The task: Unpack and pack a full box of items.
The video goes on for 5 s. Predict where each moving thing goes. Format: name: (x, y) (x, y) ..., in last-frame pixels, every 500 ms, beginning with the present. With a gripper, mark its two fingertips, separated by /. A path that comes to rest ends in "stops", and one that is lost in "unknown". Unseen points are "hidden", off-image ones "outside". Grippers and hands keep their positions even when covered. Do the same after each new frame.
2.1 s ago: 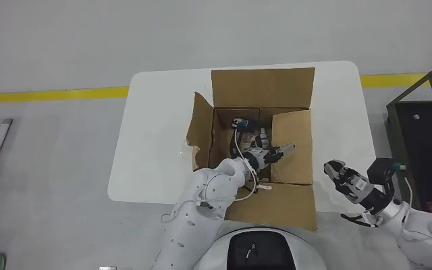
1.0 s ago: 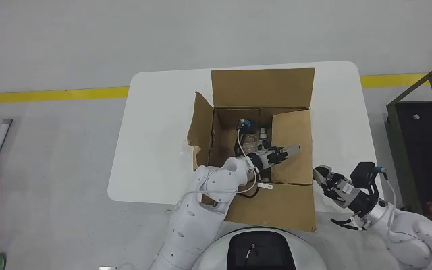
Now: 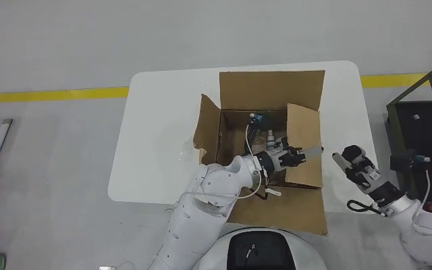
robot's left gripper: (289, 144)/(325, 150) (330, 151)/(375, 172) (344, 161)/(392, 186) (345, 163)/(393, 187) (339, 159)/(386, 180) (279, 140)/(321, 150) (271, 143)/(313, 154) (238, 134)/(279, 153) (239, 139)/(277, 157) (236, 141)/(272, 157) (231, 142)/(267, 155)
robot's right gripper: (332, 156)/(348, 149) (373, 139)/(379, 141) (381, 136)/(383, 137) (375, 138)/(377, 138) (368, 144)/(368, 144) (367, 146)/(367, 146) (367, 145)/(367, 145) (366, 144)/(366, 144) (365, 144)/(365, 144) stops

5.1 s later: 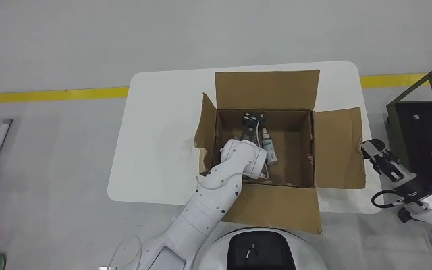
cardboard box: (271, 149) (269, 148) (269, 146) (269, 146) (275, 143) (286, 137) (290, 137) (294, 136) stops
clear plastic bottle: (250, 144) (252, 144) (256, 140) (257, 136) (253, 126) (242, 123) (229, 140) (217, 157) (207, 169) stops
white spray bottle: (269, 146) (267, 146) (268, 144) hidden hidden (270, 140) (273, 140) (277, 140) stops
robot's left gripper: (232, 143)/(265, 155) (239, 147)/(260, 155) (243, 141)/(263, 149) (244, 136)/(266, 144) (243, 126)/(267, 135) (220, 109)/(249, 117) (172, 114)/(203, 117) (187, 149)/(210, 154) (196, 166)/(217, 171) (188, 167)/(208, 171) (184, 164)/(222, 172)
robot's right gripper: (362, 142)/(362, 142) (360, 142)/(360, 142) (371, 132)/(368, 133) (348, 141)/(350, 142) (351, 139)/(352, 139) (366, 136)/(366, 136) (380, 130)/(384, 129) (412, 126)/(419, 112) (384, 123)/(385, 122) (383, 125)/(384, 124) (389, 120)/(390, 119)

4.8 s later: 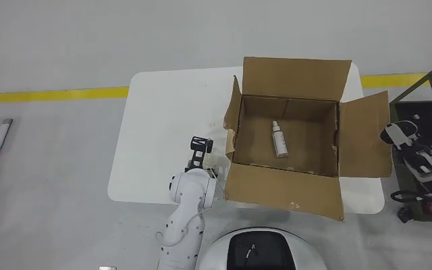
cardboard box: (296, 136) (296, 136) (296, 136) (296, 136) (296, 136) (296, 136) (296, 136) (303, 138) (290, 138) (283, 138) (283, 138)
robot's left gripper: (187, 166)/(218, 173) (179, 157)/(220, 164) (178, 146)/(222, 155) (177, 144)/(221, 152) (182, 116)/(236, 137) (204, 120)/(247, 144) (210, 131)/(241, 142) (234, 143)/(235, 143) (228, 148)/(229, 148) (216, 156)/(230, 153) (196, 154)/(241, 150)
robot's right gripper: (386, 125)/(387, 124) (364, 119)/(365, 118) (302, 126)/(303, 126) (304, 126)/(304, 126) (294, 122)/(295, 122) (298, 125)/(299, 125) (305, 123)/(305, 123) (308, 116)/(308, 116) (300, 117)/(300, 117) (289, 123)/(298, 121) (270, 136)/(305, 123)

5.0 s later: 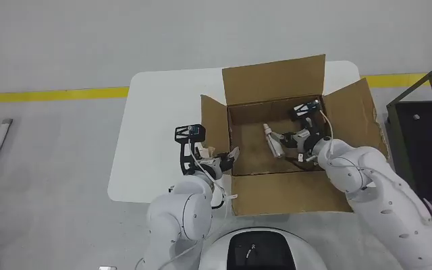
white spray bottle: (274, 142) (273, 142) (272, 142) (272, 142) (270, 141) (271, 133) (274, 120) (288, 112) (300, 106) (393, 92) (407, 133)
robot's left gripper: (196, 154)/(241, 150) (196, 154)/(241, 150) (186, 151)/(231, 145) (166, 151)/(212, 140) stops
robot's right gripper: (270, 136)/(305, 123) (269, 137)/(305, 123) (258, 140)/(294, 127) (260, 140)/(283, 132) (265, 142)/(283, 136) (265, 144)/(282, 138) (266, 132)/(275, 129) (288, 107)/(296, 106) (290, 108)/(296, 107) (394, 66)/(396, 66) (415, 129)/(428, 130)

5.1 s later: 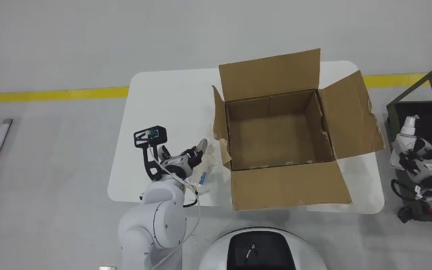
white spray bottle: (404, 144) (368, 167) (358, 171) (354, 173) stops
robot's left gripper: (165, 152)/(209, 141) (165, 152)/(209, 141) (165, 152)/(209, 141) (165, 152)/(209, 141) (165, 152)/(209, 141) (159, 153)/(206, 146) (167, 158)/(208, 182) (174, 159)/(214, 184) (179, 156)/(213, 178) (181, 163)/(206, 175) (180, 164)/(210, 180)
robot's right gripper: (397, 141)/(409, 142) (359, 166)/(371, 166) (349, 171)/(361, 170) (344, 172)/(367, 171) (423, 110)/(427, 110) (388, 98)/(389, 98) (376, 99)/(378, 99) (350, 100)/(352, 99) (351, 95)/(351, 95) (354, 96)/(355, 96) (356, 95)/(356, 95)

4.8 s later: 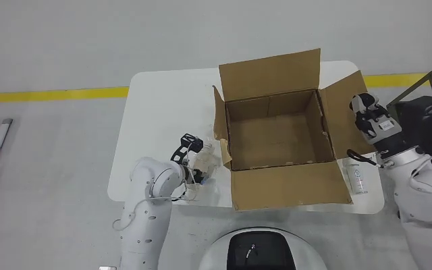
cardboard box: (283, 132) (283, 132) (283, 132) (282, 132) (273, 133) (270, 134) (273, 134) (272, 133) stops
clear plastic bottle: (204, 166) (202, 166) (200, 164) (192, 160) (185, 149) (197, 124) (249, 124) (260, 125) (258, 125) (251, 131) (246, 134)
robot's left gripper: (184, 165)/(209, 179) (181, 166)/(209, 181) (188, 171)/(203, 179) (179, 171)/(197, 178) (171, 156)/(193, 166) (179, 127)/(203, 141) (231, 126)/(256, 150) (238, 129)/(262, 153) (243, 129)/(267, 149) (231, 138)/(253, 150) (231, 139)/(252, 151)
robot's right gripper: (354, 96)/(354, 96) (355, 95)/(355, 95) (356, 95)/(356, 95) (391, 85)/(406, 87) (347, 113)/(347, 113) (345, 117)/(345, 117) (349, 115)/(349, 115) (350, 114)/(350, 114) (347, 110)/(347, 110) (348, 108)/(348, 108) (343, 109)/(343, 109)

